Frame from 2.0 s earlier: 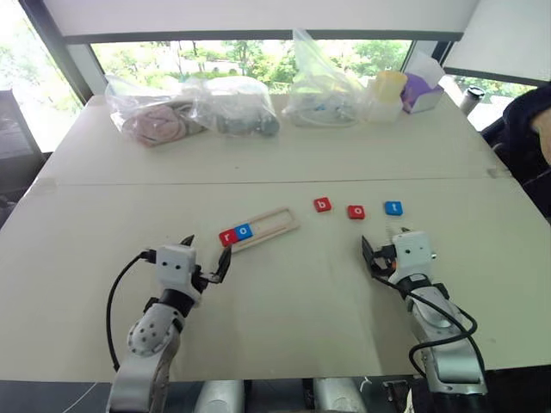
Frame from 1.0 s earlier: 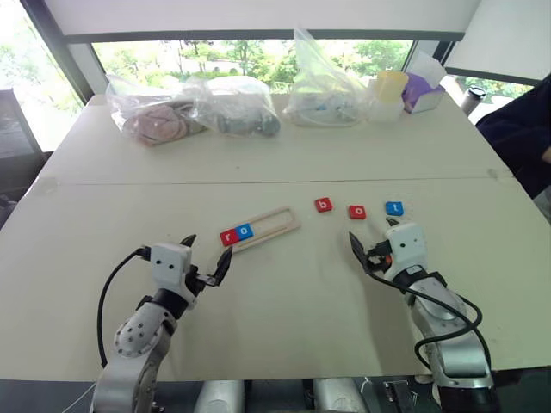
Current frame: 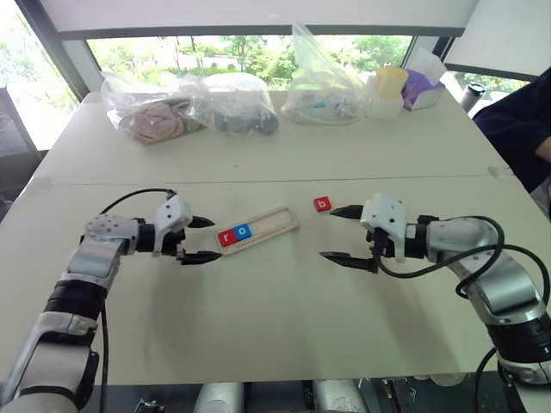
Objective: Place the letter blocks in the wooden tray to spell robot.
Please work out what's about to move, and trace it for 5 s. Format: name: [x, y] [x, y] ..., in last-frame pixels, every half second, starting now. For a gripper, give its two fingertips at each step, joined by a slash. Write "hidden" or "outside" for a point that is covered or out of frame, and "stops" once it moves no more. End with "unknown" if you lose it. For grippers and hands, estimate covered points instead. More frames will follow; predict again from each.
wooden tray: [257, 231] [259, 230] [261, 229] [265, 229] [292, 258] [302, 273] [297, 273] [288, 274] [289, 274] [293, 273] [294, 272]
red letter r block: [226, 237] [228, 237] [230, 236] [235, 236] [259, 258] [268, 269] [263, 272] [254, 274] [255, 274] [258, 273] [259, 272]
blue letter o block: [242, 231] [244, 231] [246, 231] [251, 231] [276, 257] [287, 269] [282, 270] [273, 272] [274, 271] stops
red letter b block: [322, 204] [324, 204] [325, 205] [328, 205] [329, 205] [329, 205] [324, 205] [313, 203] [314, 203] [320, 202] [381, 253]
blue letter t block: hidden [396, 207] [397, 209] [400, 210] hidden hidden hidden [384, 204] [384, 204] [389, 206] [390, 206]
left gripper: [215, 224]/[222, 255] [224, 225]/[231, 256] [228, 223]/[237, 254] [232, 225]/[242, 253] [258, 246]/[261, 278] [269, 256]/[269, 290] [262, 257]/[264, 298] [224, 261]/[231, 300] [216, 237]/[234, 272] [220, 231]/[240, 263] [232, 225]/[251, 258]
right gripper: [319, 253]/[329, 213] [316, 250]/[329, 211] [314, 250]/[327, 210] [313, 251]/[326, 211] [317, 246]/[331, 206] [319, 244]/[334, 204] [321, 223]/[342, 192] [309, 208]/[331, 190] [294, 212]/[317, 191] [310, 200]/[328, 191] [372, 255]/[389, 243]

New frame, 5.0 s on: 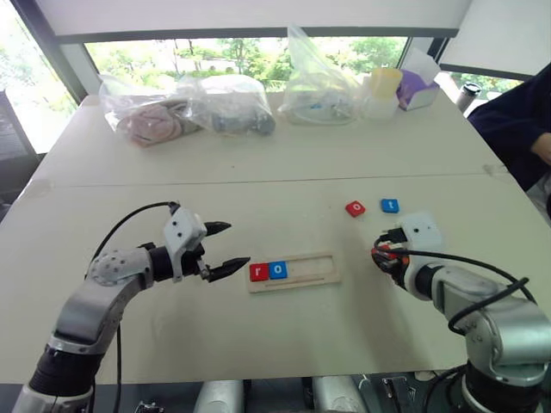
red letter b block: [381, 253] [377, 261] [377, 263] [378, 263] [357, 257] [322, 252] [308, 266] [301, 269] stops
left gripper: [232, 225]/[251, 258] [242, 237]/[253, 279] [243, 241]/[253, 285] [242, 242]/[252, 286] [242, 237]/[253, 282] [240, 237]/[253, 282] [238, 243]/[252, 287] [238, 242]/[252, 285] [239, 239]/[254, 283] [241, 236]/[254, 280] [243, 234]/[256, 278]
right gripper: [372, 255]/[389, 243] [366, 260]/[389, 243] [368, 267]/[389, 237] [379, 288]/[378, 250] [354, 267]/[354, 247] [321, 261]/[318, 242] [307, 276]/[304, 256] [301, 278]/[299, 259] [301, 284]/[297, 248] [327, 219]/[345, 197] [338, 212]/[361, 192]

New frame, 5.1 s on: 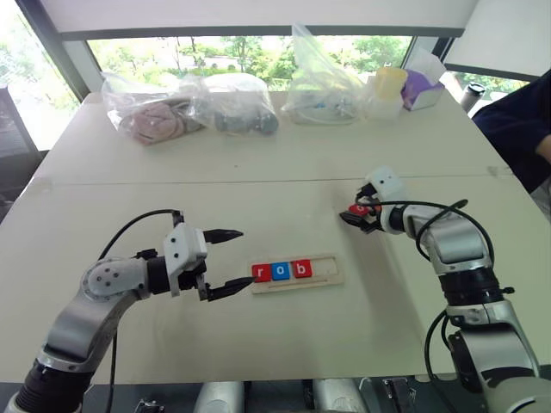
red letter o block: [358, 209] [370, 231] [385, 257] [395, 274] [393, 274] [387, 272] [362, 262] [329, 267] [323, 268] stops
left gripper: [244, 233]/[257, 277] [249, 230]/[261, 274] [257, 226]/[268, 269] [260, 224]/[271, 267] [257, 225]/[269, 269] [252, 229]/[264, 273] [249, 229]/[261, 274] [248, 233]/[260, 277] [246, 233]/[258, 277] [245, 231]/[258, 275] [247, 227]/[260, 271]
right gripper: [339, 214]/[362, 194] [351, 234]/[374, 218] [365, 257]/[388, 243] [373, 274]/[394, 250] [395, 279]/[398, 244] [387, 285]/[387, 252] [359, 272]/[358, 251] [329, 277]/[326, 257] [323, 278]/[320, 257] [319, 278]/[316, 258] [318, 275]/[315, 244]

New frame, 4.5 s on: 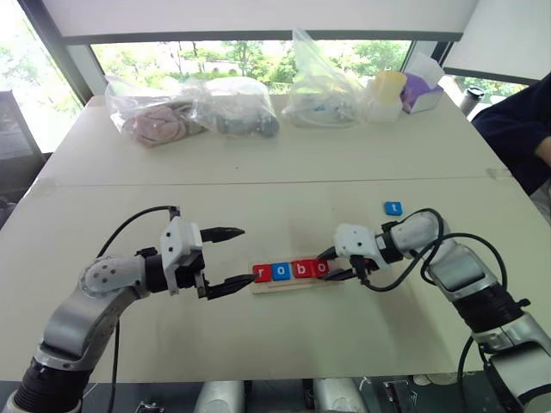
left gripper: [245, 231]/[258, 275] [247, 227]/[260, 271] [248, 224]/[262, 268] [251, 225]/[265, 269] [254, 223]/[269, 268] [254, 225]/[268, 270] [254, 226]/[266, 271] [254, 227]/[266, 272] [255, 227]/[268, 271] [257, 224]/[269, 270] [260, 226]/[270, 272]
right gripper: [319, 278]/[316, 258] [318, 275]/[315, 244] [316, 268]/[315, 229] [315, 252]/[317, 216] [317, 263]/[314, 225] [321, 268]/[319, 229] [325, 272]/[323, 233] [331, 256]/[336, 220] [349, 213]/[370, 183] [377, 201]/[401, 184] [374, 207]/[405, 192]

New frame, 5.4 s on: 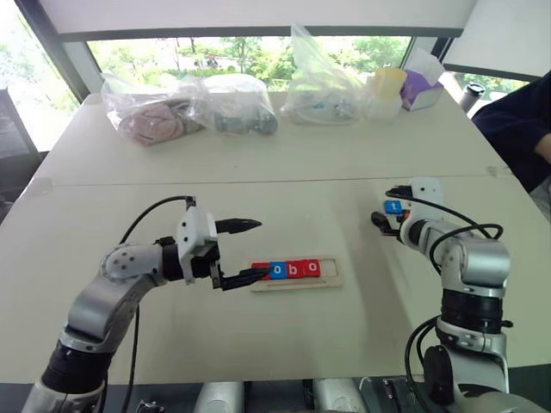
blue letter t block: [393, 206] [390, 205] [387, 220] [383, 274] [385, 276] [386, 275] [373, 274] [332, 266] stops
right gripper: [373, 214]/[405, 197] [380, 208]/[401, 199] [380, 222]/[399, 215] [367, 274]/[392, 261] [385, 279]/[389, 241] [390, 302]/[384, 262] [375, 285]/[372, 266] [336, 275]/[331, 256] [334, 281]/[327, 255] [327, 276]/[324, 239] [321, 261]/[323, 225]

